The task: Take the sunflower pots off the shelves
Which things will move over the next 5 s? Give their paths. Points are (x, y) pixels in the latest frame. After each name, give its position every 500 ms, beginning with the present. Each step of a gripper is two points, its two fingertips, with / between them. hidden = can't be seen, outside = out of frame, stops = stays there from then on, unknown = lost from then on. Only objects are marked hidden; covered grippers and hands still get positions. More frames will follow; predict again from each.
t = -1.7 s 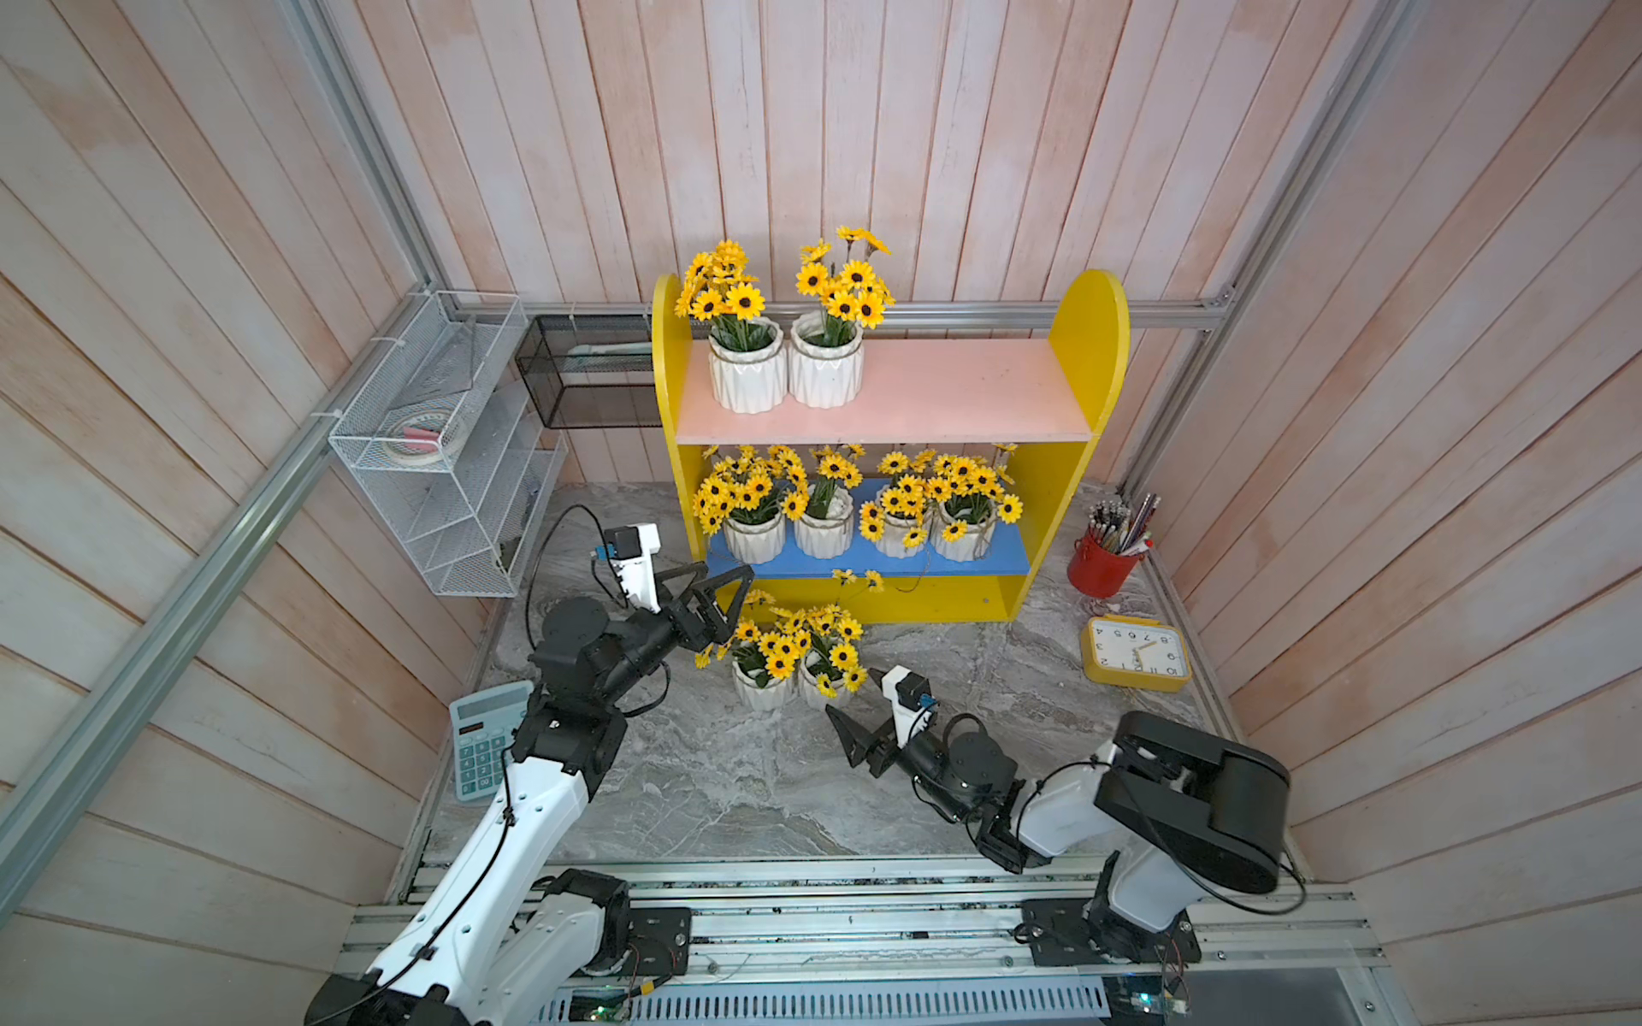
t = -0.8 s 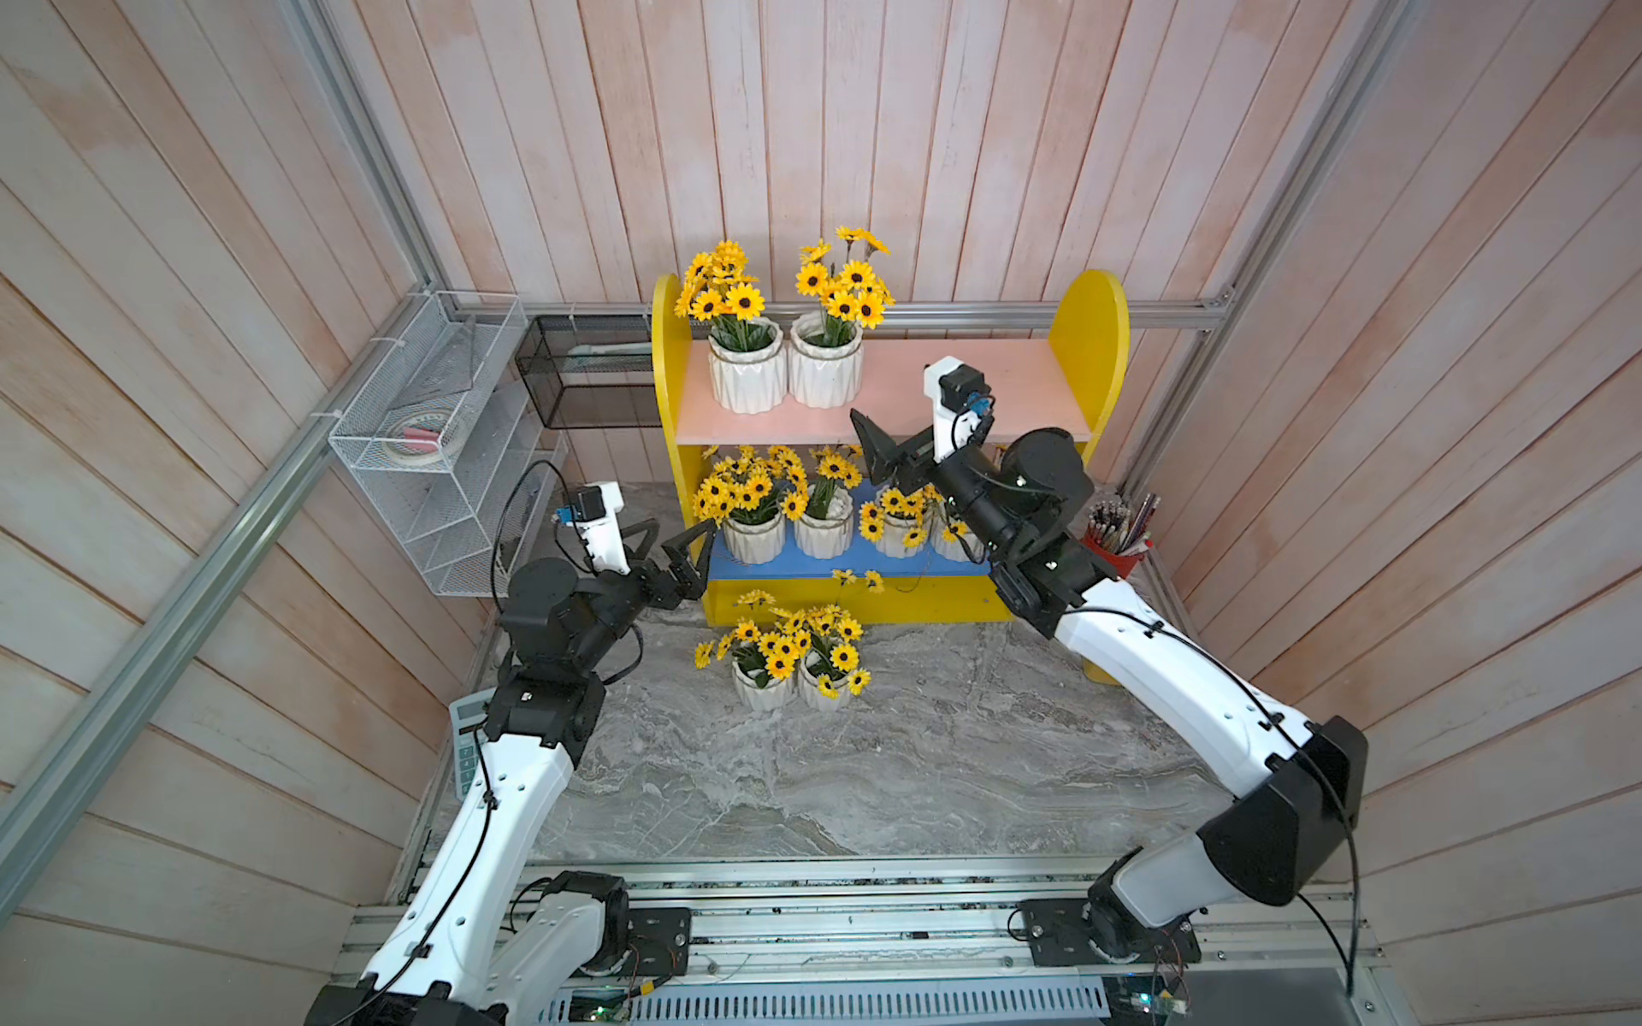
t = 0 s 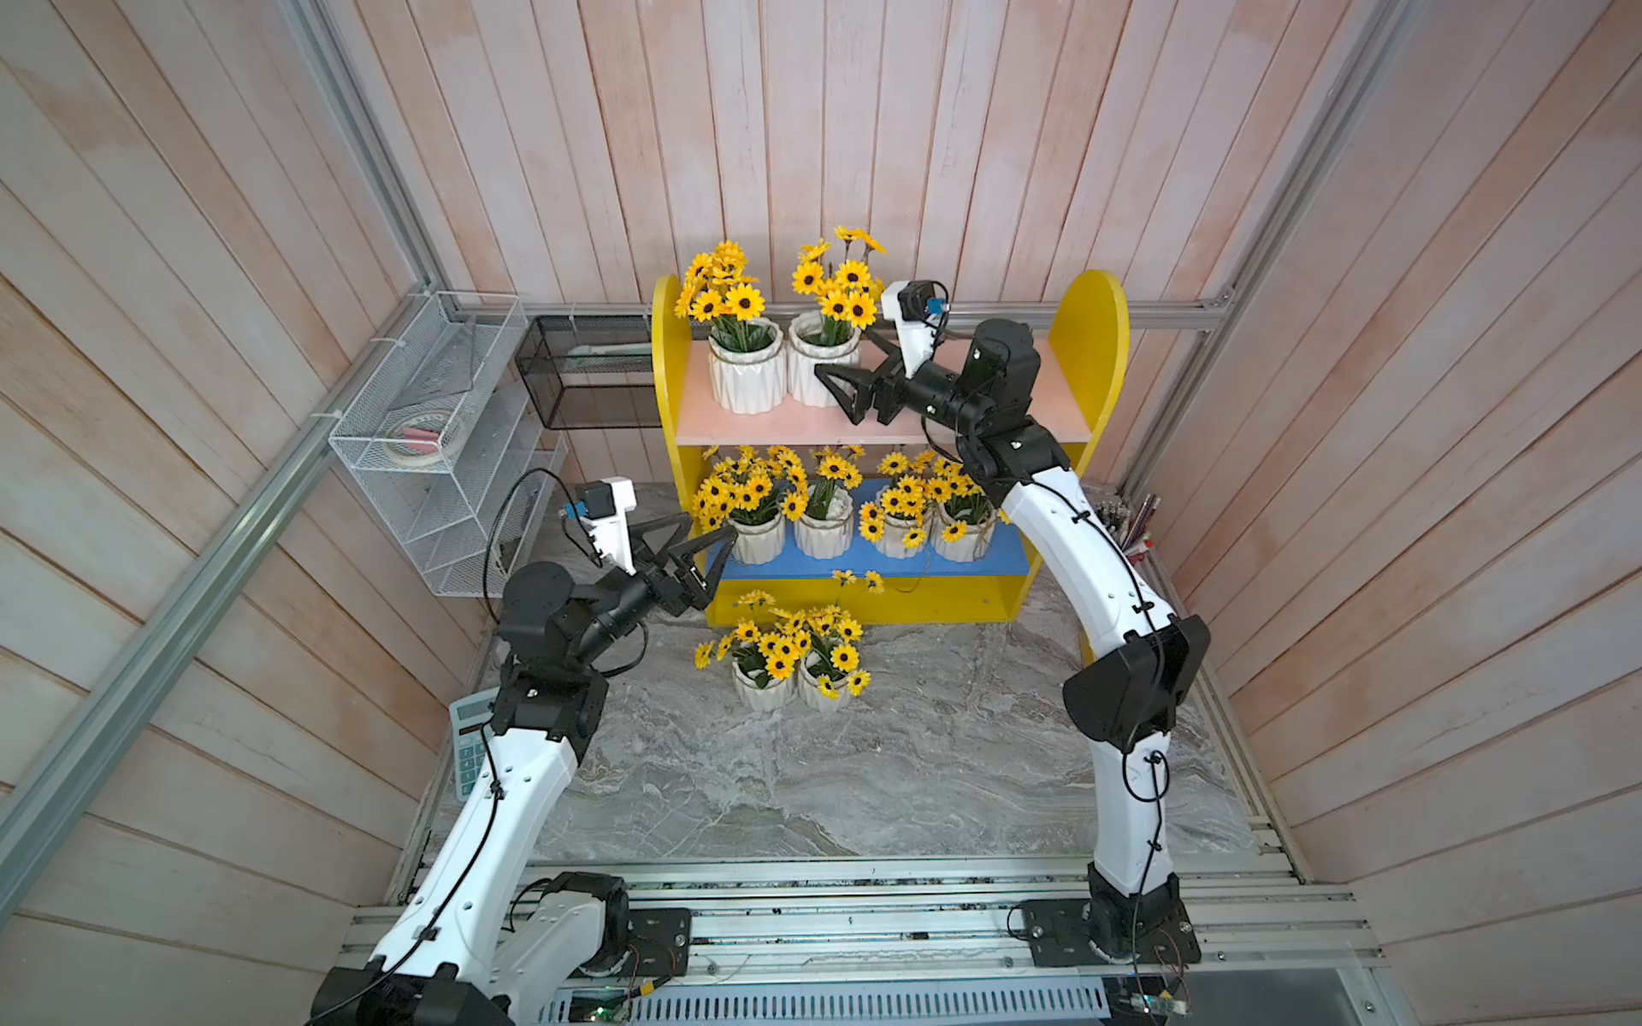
white sunflower pot: (831, 323) (830, 323) (829, 323) (826, 323) (824, 323) (830, 323) (861, 323) (877, 321) (875, 315) (872, 313) (898, 339)
robot's right gripper: (813, 368)/(856, 326) (809, 376)/(844, 335) (803, 367)/(838, 325) (788, 360)/(830, 317) (790, 353)/(827, 319) (796, 353)/(836, 320) (838, 352)/(880, 323) (835, 368)/(883, 336) (825, 360)/(873, 327) (822, 357)/(866, 326) (847, 375)/(896, 343)

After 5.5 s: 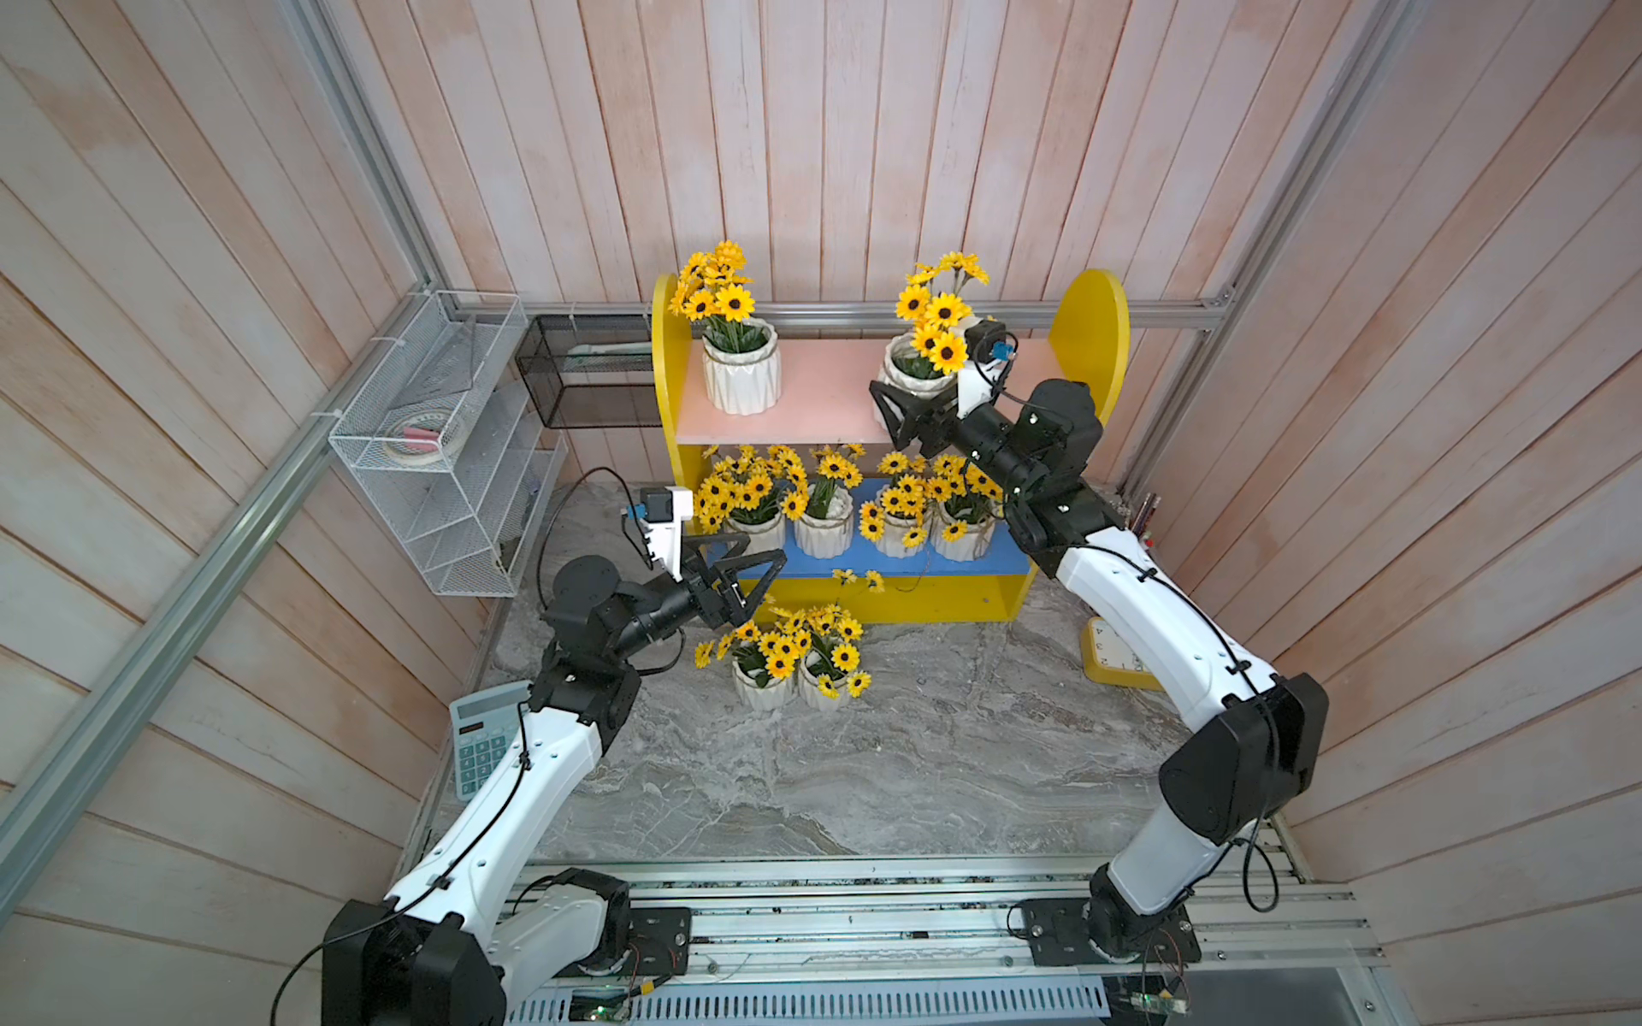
white sunflower pot: (929, 351) (960, 390) (971, 555) (980, 636) (936, 654) (906, 649) (903, 652) (901, 657) (903, 663) stops
robot's left gripper: (748, 536)/(783, 556) (763, 542)/(798, 566) (812, 573)/(846, 600) stops
robot's right gripper: (870, 384)/(925, 350) (893, 426)/(953, 387) (912, 601)/(968, 565) (926, 657)/(983, 632) (893, 678)/(944, 654) (867, 678)/(916, 655) (861, 676)/(910, 655) (857, 675)/(909, 655) (864, 692)/(916, 670) (862, 693)/(915, 669) (878, 705)/(932, 682)

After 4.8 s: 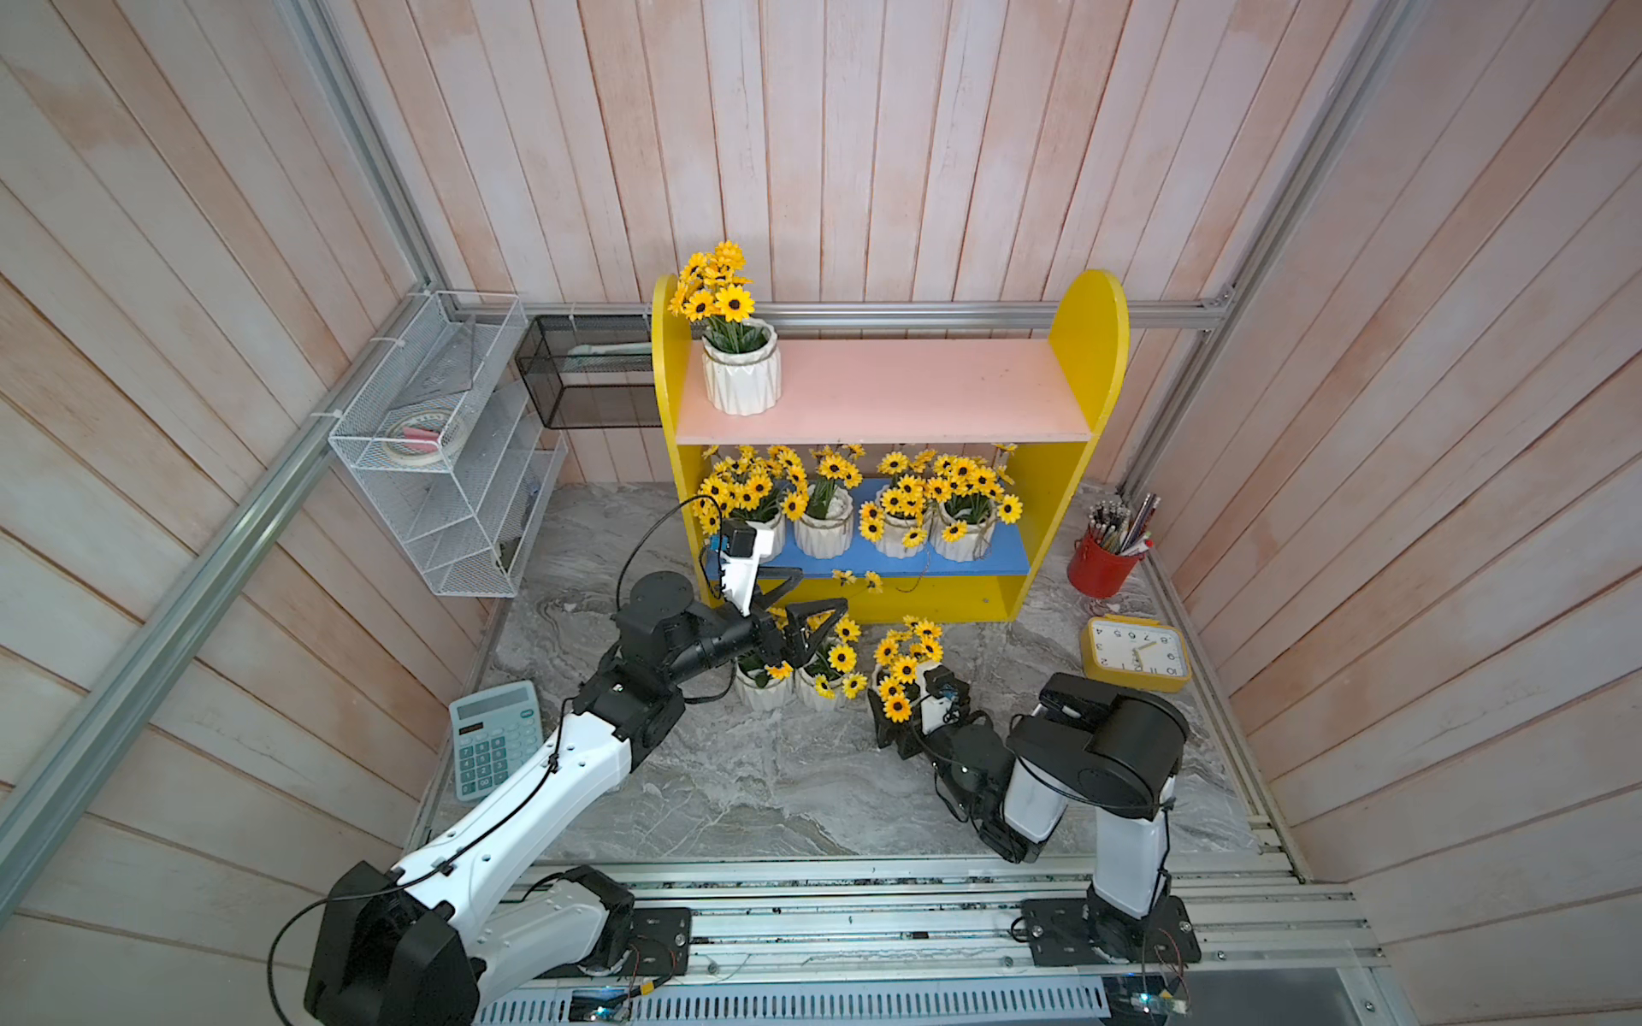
robot's left gripper: (803, 574)/(846, 605) (809, 578)/(851, 611) (811, 580)/(853, 617) (807, 577)/(850, 616) (805, 576)/(849, 615) (754, 545)/(816, 566) (710, 454)/(791, 463) (701, 407)/(785, 418) (708, 400)/(786, 412) (707, 384)/(783, 394) (712, 369)/(788, 381)
robot's right gripper: (870, 692)/(924, 670) (878, 709)/(932, 687) (895, 713)/(932, 703) (909, 719)/(924, 718) (896, 704)/(904, 703) (898, 696)/(910, 694) (917, 693)/(953, 683) (923, 697)/(969, 679) stops

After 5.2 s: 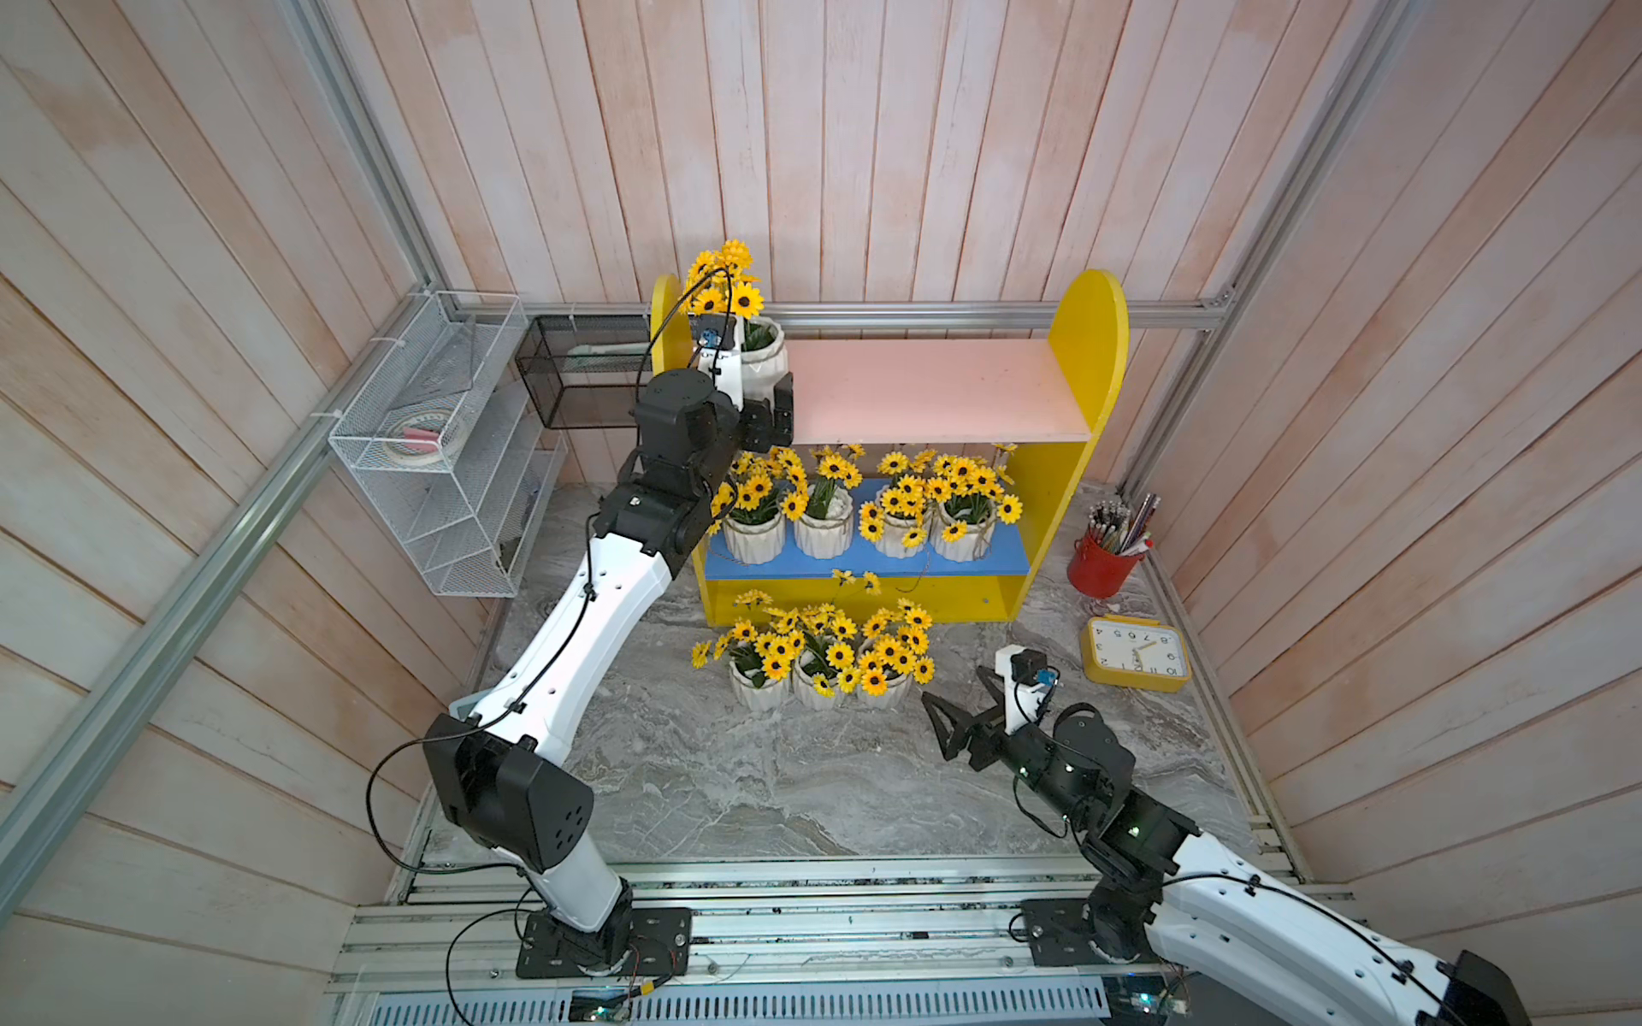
white sunflower pot: (736, 331) (739, 331) (738, 329) (737, 327) (736, 326) (764, 341) (792, 356) (859, 490) (918, 681) (958, 721) (978, 716)
robot's left gripper: (713, 367)/(788, 378) (709, 368)/(784, 375) (708, 349)/(784, 352) (711, 343)/(786, 347) (714, 344)/(784, 349) (729, 355)/(800, 371) (763, 364)/(833, 389) (832, 476)/(902, 520) (897, 707)/(944, 769) (940, 723)/(986, 783) (963, 710)/(1008, 765)
robot's right gripper: (925, 694)/(977, 670) (923, 691)/(975, 667) (925, 688)/(977, 664) (932, 686)/(983, 661) (934, 685)/(985, 661) (940, 671)/(996, 652) (978, 609)/(1039, 603) (1044, 553)/(1105, 563) (1066, 558)/(1121, 572) (1067, 575)/(1120, 588) (1069, 576)/(1123, 589)

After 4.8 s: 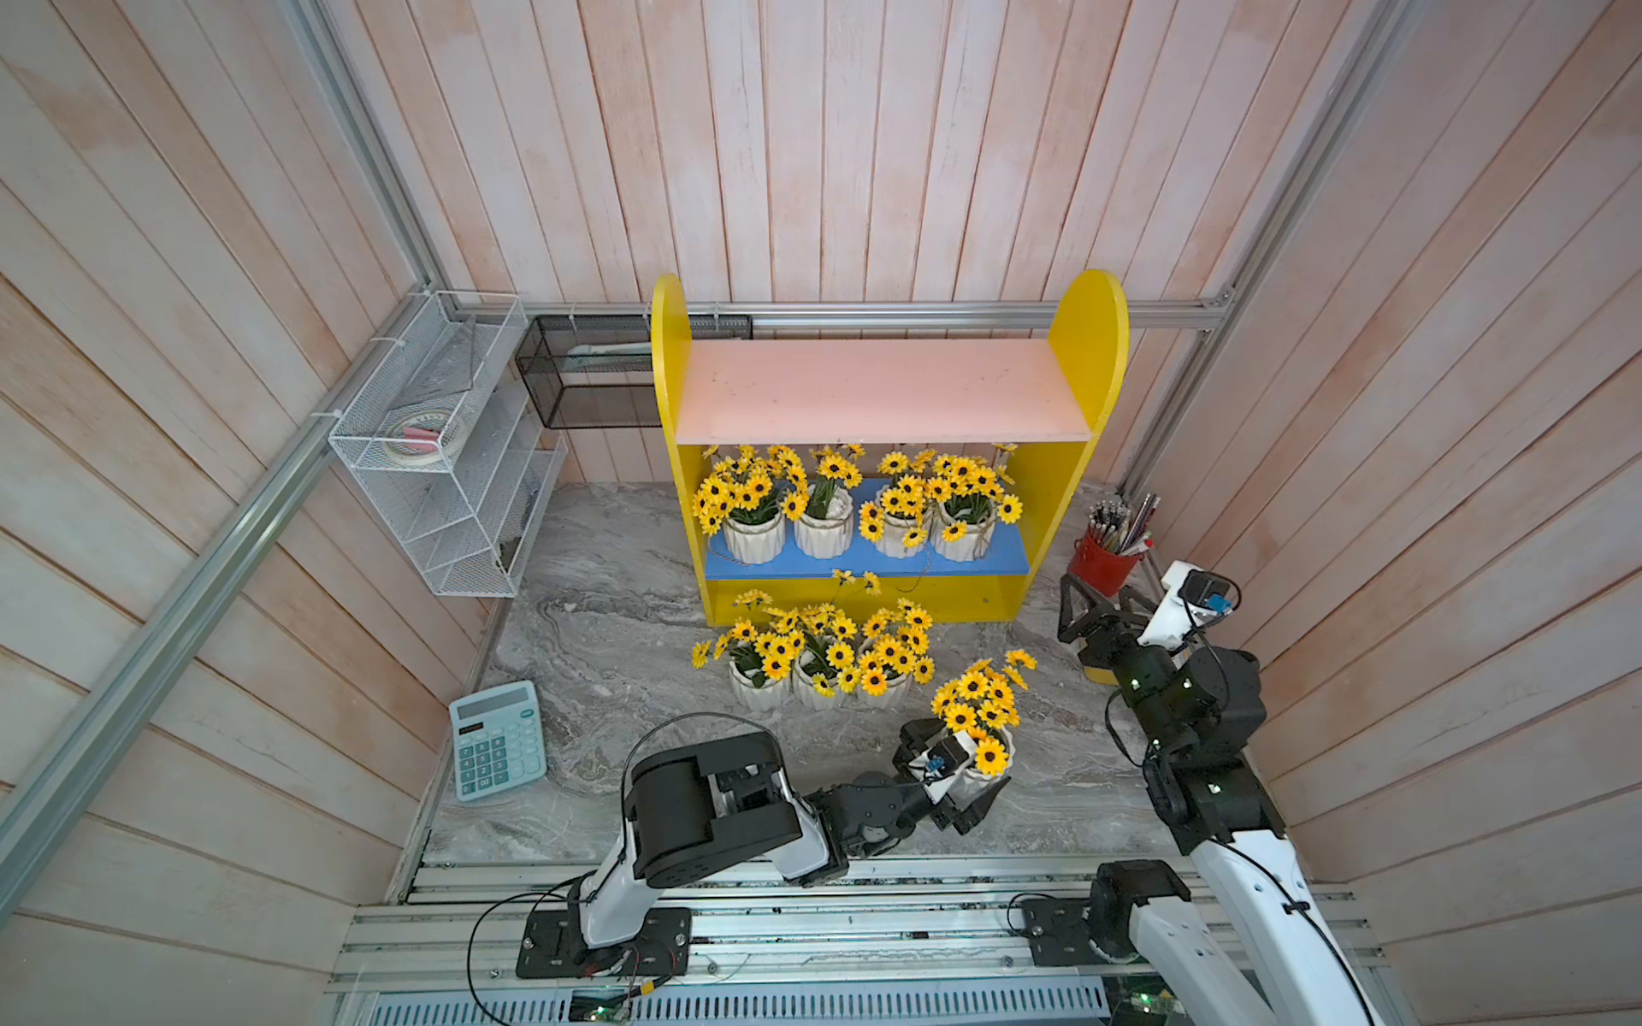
white sunflower pot: (980, 721) (975, 708) (971, 701) (967, 695) (967, 693) (967, 693) (967, 691) (967, 675) (964, 655) (953, 649) (952, 649)
robot's left gripper: (959, 718)/(1005, 775) (955, 709)/(999, 760) (951, 698)/(997, 749) (934, 718)/(978, 774) (871, 714)/(926, 763) (785, 656)/(849, 685) (760, 658)/(825, 683) (758, 658)/(823, 685) (756, 649)/(823, 676) (750, 638)/(820, 663) (671, 563)/(742, 563)
robot's right gripper: (1067, 576)/(1121, 589) (1066, 581)/(1119, 593) (1057, 591)/(1112, 605) (1050, 608)/(1102, 624) (1017, 673)/(1045, 682) (974, 729)/(1002, 738) (974, 760)/(995, 771) (964, 736)/(987, 744) (947, 700)/(970, 704) (952, 693)/(977, 695) (964, 624)/(1012, 623)

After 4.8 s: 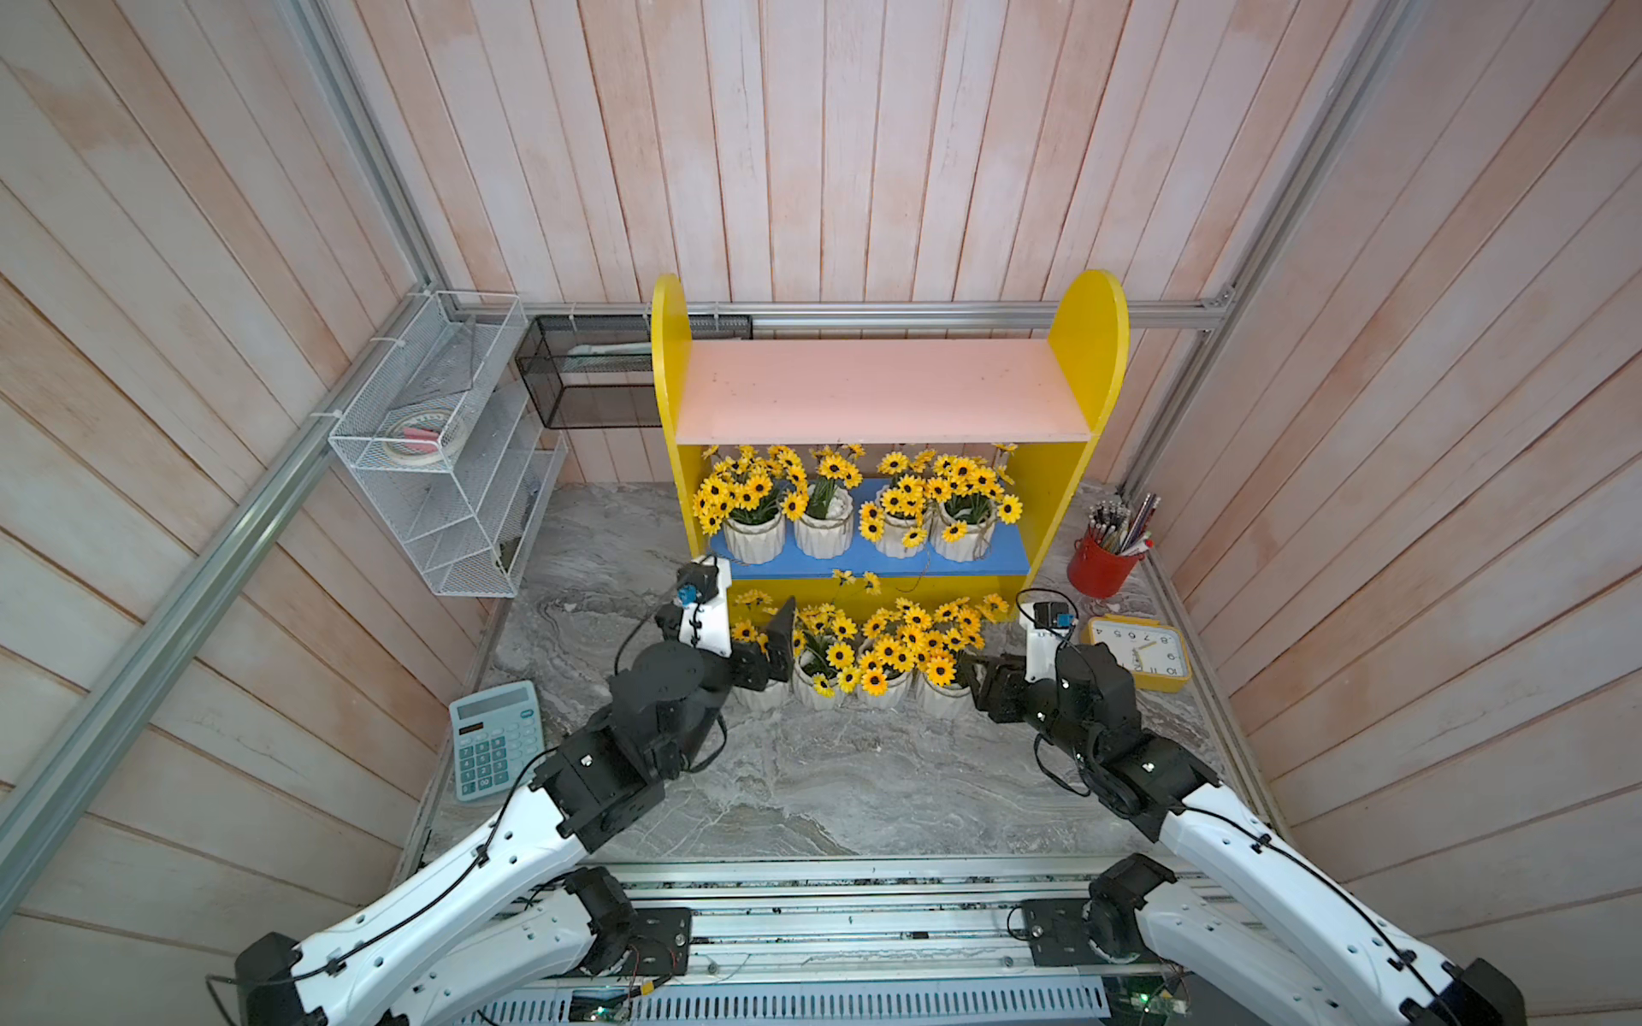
robot's left gripper: (718, 589)/(793, 603) (664, 581)/(728, 578) (683, 585)/(742, 583) stops
robot's right gripper: (964, 659)/(1000, 660) (973, 583)/(1027, 585) (952, 557)/(1007, 557) (945, 547)/(1000, 550) (941, 541)/(997, 543) (952, 532)/(1009, 538) (947, 529)/(1006, 528) (945, 528)/(1006, 521) (946, 518)/(1006, 508) (940, 510)/(998, 500) (936, 512)/(992, 503)

